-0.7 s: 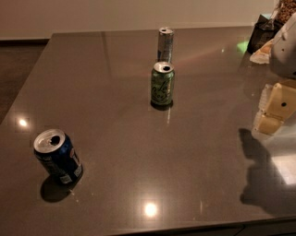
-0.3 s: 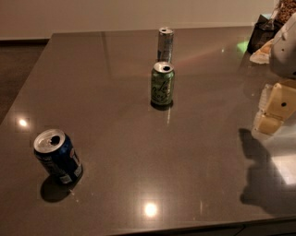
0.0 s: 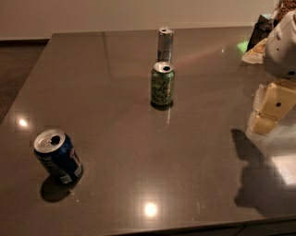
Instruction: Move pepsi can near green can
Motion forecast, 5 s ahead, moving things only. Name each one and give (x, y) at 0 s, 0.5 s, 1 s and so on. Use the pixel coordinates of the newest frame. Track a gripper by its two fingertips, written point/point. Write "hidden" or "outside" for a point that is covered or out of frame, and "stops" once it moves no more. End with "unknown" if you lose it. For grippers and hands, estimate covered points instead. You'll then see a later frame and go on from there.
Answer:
blue pepsi can: (58, 156) (58, 156) (58, 156) (58, 156) (58, 156) (58, 156) (58, 156) (58, 156) (58, 156) (60, 155) (78, 139)
robot gripper: (253, 139)/(242, 59) (225, 149)/(207, 66) (189, 158)/(173, 73) (149, 165)/(139, 80) (121, 174)/(116, 89) (100, 182)/(99, 98) (78, 191)/(81, 107) (65, 183)/(70, 116) (53, 176)/(60, 125) (46, 169)/(54, 129) (66, 150)/(75, 113)

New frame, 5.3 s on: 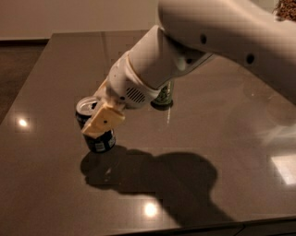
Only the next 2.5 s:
blue pepsi can: (95, 124) (115, 116) (135, 108) (152, 102) (163, 100) (168, 101)
robot gripper: (84, 134)/(94, 100) (105, 124)/(116, 92) (125, 114)/(137, 85) (143, 107)/(156, 80) (154, 104)/(167, 77) (159, 104)/(172, 79)

